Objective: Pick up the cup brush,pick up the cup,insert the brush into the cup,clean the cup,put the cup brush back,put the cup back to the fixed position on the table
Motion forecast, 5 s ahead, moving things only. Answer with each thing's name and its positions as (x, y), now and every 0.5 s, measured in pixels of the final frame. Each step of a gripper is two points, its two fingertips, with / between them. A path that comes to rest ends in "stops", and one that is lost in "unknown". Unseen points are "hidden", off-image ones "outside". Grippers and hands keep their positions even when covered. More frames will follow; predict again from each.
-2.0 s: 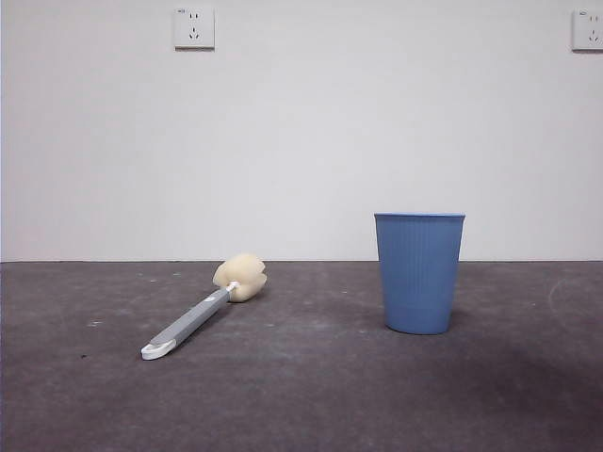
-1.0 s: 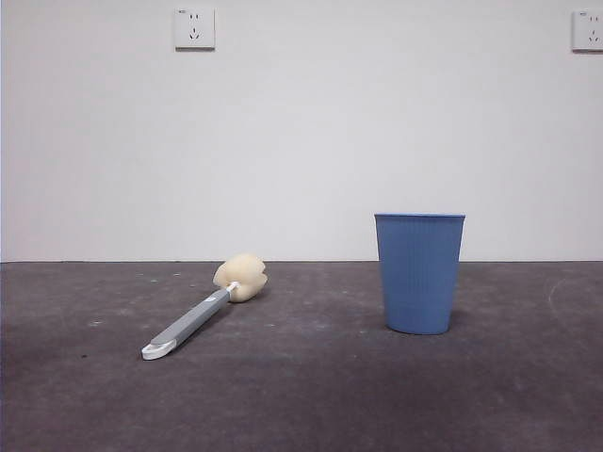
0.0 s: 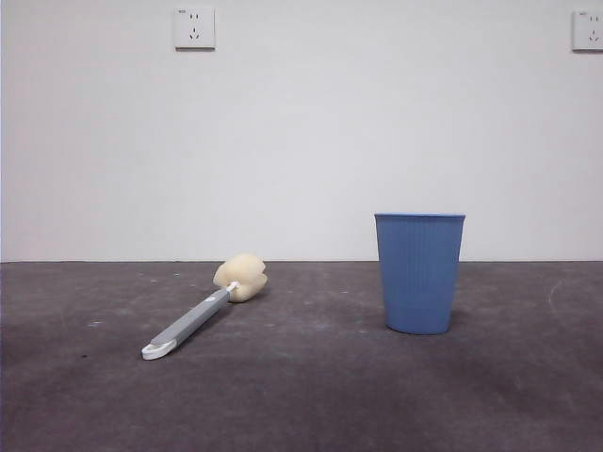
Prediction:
cup brush with grey handle and cream sponge head: (209, 304) (209, 304) (209, 304) (209, 304) (212, 305) (206, 260) (185, 152) (160, 110) (150, 117) stops
left gripper: outside (25, 141)/(99, 84) (125, 298)/(213, 296) (122, 320)/(195, 323) (140, 334)/(188, 339) (137, 291)/(161, 296) (95, 174)/(120, 179) (53, 132)/(78, 135) (26, 136)/(55, 139) stops
right gripper: outside outside outside outside outside outside outside (439, 234)/(549, 264) (405, 266)/(504, 283) (384, 270)/(470, 282) (374, 273)/(447, 281)

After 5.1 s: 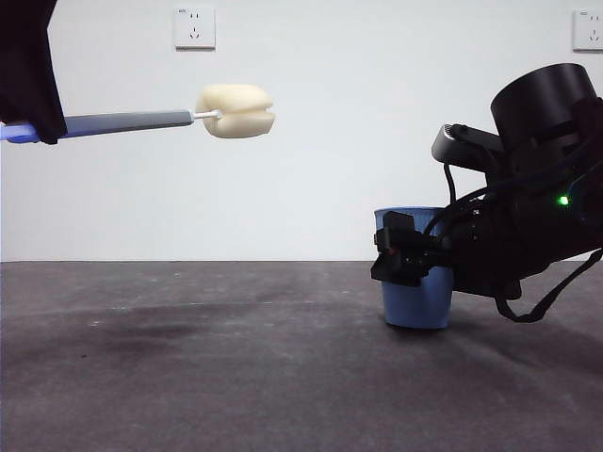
cup brush with grey handle and cream sponge head: (149, 120) (151, 135) (176, 178) (221, 254) (240, 263) (213, 254) (266, 252) (208, 255) (193, 250) (185, 280) (193, 301)
blue ribbed plastic cup: (416, 266) (410, 216) (466, 254) (438, 245) (432, 247) (481, 245) (428, 240) (533, 222) (536, 129) (492, 45) (488, 47)
left gripper: (23, 137)/(52, 141) (8, 148)/(32, 155) outside (17, 264)/(34, 275) (49, 273)/(69, 286) (3, 265)/(16, 275) (71, 260)/(91, 274) (22, 262)/(38, 272) (64, 265)/(90, 274) (127, 307)/(152, 313) (139, 337)/(174, 340)
right gripper: (373, 274)/(443, 282) (368, 238)/(442, 234) (464, 314)/(484, 287) (455, 314)/(467, 284) (464, 316)/(471, 286) (508, 306)/(508, 281) (456, 309)/(464, 280) (554, 283)/(563, 261) (522, 169)/(573, 157) (438, 55)/(537, 56) (435, 57)/(534, 59)

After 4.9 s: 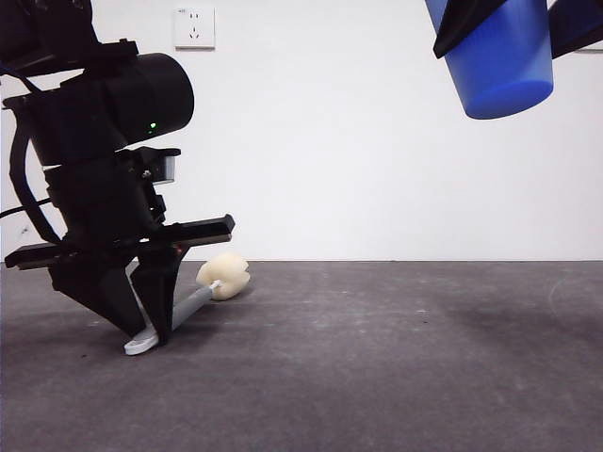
blue ribbed plastic cup: (492, 44) (473, 59) (419, 168) (413, 246) (410, 264) (413, 272) stops
left gripper: (140, 336)/(164, 342) (134, 337)/(210, 330) (107, 187)/(182, 170) (72, 101)/(145, 68) (69, 103)/(141, 69) (61, 110)/(132, 77) (56, 119)/(123, 83) (77, 98)/(101, 74) (80, 87)/(92, 80) (68, 104)/(80, 99) outside
right gripper: (438, 54)/(537, 56) (423, 71)/(519, 74) (374, 189)/(450, 197) (374, 262)/(442, 267) (370, 288)/(442, 289) (382, 297)/(463, 302) (419, 216)/(515, 243) (503, 92)/(562, 137) (541, 89)/(559, 102) (545, 93)/(557, 99) (545, 93)/(557, 99)

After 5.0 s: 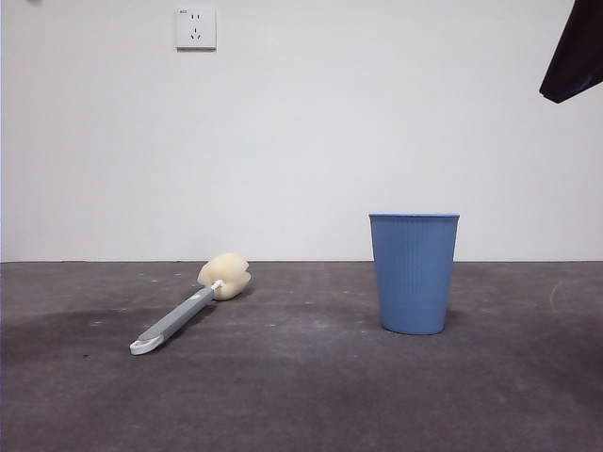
right gripper: (545, 93)/(557, 99) (545, 93)/(557, 99) (545, 93)/(557, 99) (545, 93)/(557, 99) (545, 93)/(557, 99) (543, 89)/(555, 95) (537, 73)/(548, 79) outside outside outside outside

